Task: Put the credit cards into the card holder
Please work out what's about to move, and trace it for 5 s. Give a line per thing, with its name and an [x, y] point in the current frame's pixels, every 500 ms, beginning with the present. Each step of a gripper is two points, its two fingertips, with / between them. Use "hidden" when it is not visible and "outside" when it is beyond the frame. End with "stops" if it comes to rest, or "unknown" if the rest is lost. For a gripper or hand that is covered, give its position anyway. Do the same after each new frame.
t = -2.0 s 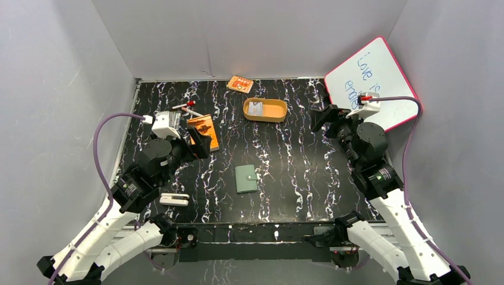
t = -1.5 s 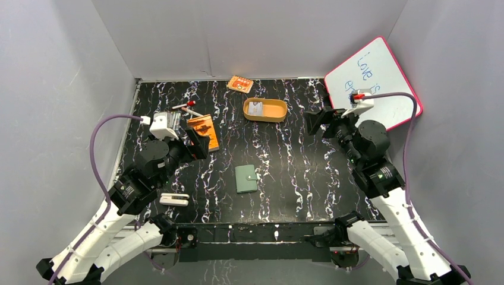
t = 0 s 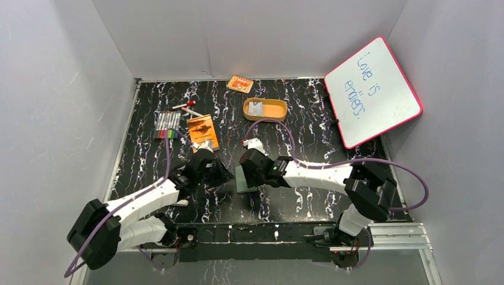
robot's left gripper: [232, 177]/[233, 176] [239, 177]/[240, 177] [240, 179]/[241, 178] [240, 179]/[241, 178] [240, 179]/[241, 178] [241, 179]/[241, 178] [241, 179]/[242, 178] [241, 179]/[242, 178] [233, 181]/[247, 175] stops
robot's right gripper: [248, 181]/[257, 178] [246, 178]/[256, 175] [246, 179]/[256, 176] [244, 179]/[254, 175] [246, 178]/[255, 174] [250, 175]/[253, 174] [252, 174]/[253, 174] [261, 175]/[262, 174] [259, 170]/[260, 170] [252, 174]/[252, 174] [249, 172]/[250, 172]

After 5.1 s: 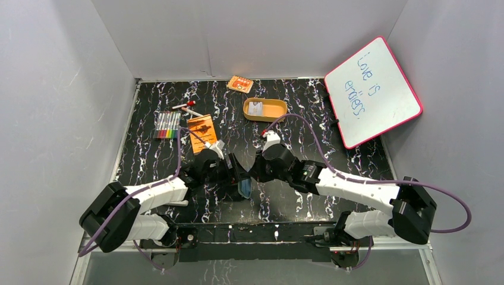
green card holder: [245, 185] [248, 187] [250, 187] [254, 186] [264, 189] [265, 189] [268, 189] [268, 189] [268, 189] [267, 189] [262, 185]
robot's left gripper: [238, 180]/[250, 175] [241, 178]/[247, 176] [236, 181]/[248, 177] [233, 183]/[245, 179] [235, 184]/[247, 179] [243, 179]/[255, 176] [250, 188]/[260, 185] [250, 187]/[259, 185] [249, 187]/[259, 184] [245, 186]/[257, 183] [237, 185]/[251, 182]
robot's right gripper: [249, 172]/[250, 172] [252, 173]/[252, 173] [255, 173]/[255, 173] [283, 184]/[284, 184] [294, 193]/[294, 193] [294, 193]/[294, 193] [293, 193]/[295, 194] [287, 177]/[298, 178] [271, 180]/[279, 180] [277, 186]/[282, 187] [276, 184]/[279, 185]

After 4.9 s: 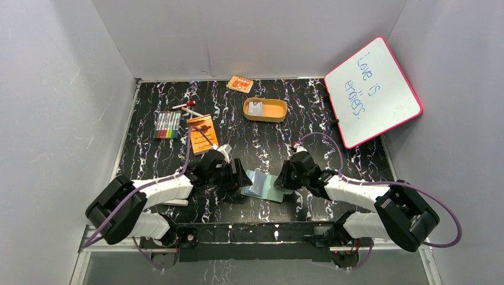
robot's left gripper: [238, 186]/[251, 183] [236, 186]/[250, 182] [245, 190]/[252, 187] [251, 186]/[254, 185] [254, 186]/[256, 185] [253, 185]/[254, 185] [245, 188]/[246, 188] [239, 190]/[240, 189] stops

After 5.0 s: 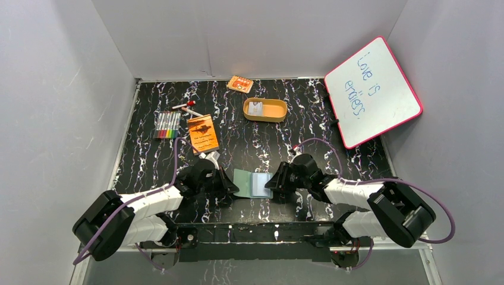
robot's left gripper: [237, 189]/[238, 189] [237, 190]/[238, 190] [237, 191]/[238, 190] [237, 191]/[238, 190] [237, 191]/[238, 190] [237, 191]/[238, 190] [234, 190]/[236, 189] [230, 186]/[236, 184] [221, 184]/[237, 180] [224, 168]/[241, 164] [241, 173]/[255, 170]
robot's right gripper: [265, 185]/[271, 187] [261, 184]/[265, 186] [257, 181]/[261, 182] stops

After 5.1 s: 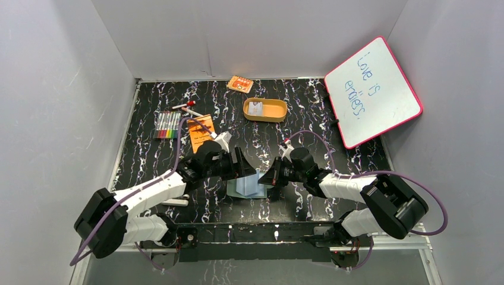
robot's left gripper: [242, 174]/[255, 171] [236, 186]/[247, 184] [237, 186]/[245, 184] [238, 186]/[245, 184] [238, 186]/[245, 184] [238, 186]/[245, 184] [233, 186]/[247, 182] [232, 183]/[249, 179] [234, 182]/[251, 178] [237, 181]/[248, 178] [239, 181]/[243, 180]

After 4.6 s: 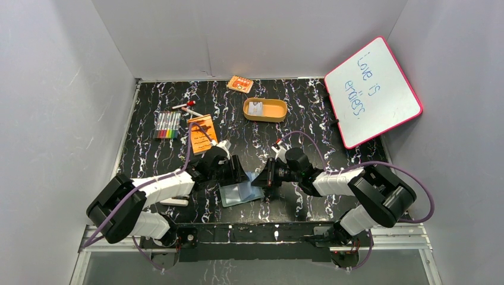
green card holder: [241, 189] [239, 189] [237, 189] [233, 190] [230, 191] [232, 191] [233, 190] stops
robot's left gripper: [238, 180]/[248, 178] [239, 182]/[243, 181] [239, 183]/[240, 183] [237, 184]/[238, 184] [237, 184]/[238, 183] [237, 182]/[239, 182] [237, 184]/[238, 184] [233, 185]/[235, 184] [221, 179]/[236, 175] [230, 179]/[245, 176] [236, 183]/[251, 181]
robot's right gripper: [251, 183]/[252, 183] [250, 182]/[252, 182] [248, 184]/[251, 185] [245, 187]/[250, 189] [244, 189]/[244, 189] [251, 183]/[259, 184] [253, 189]/[262, 190] [257, 188]/[257, 188] [257, 183]/[257, 183] stops

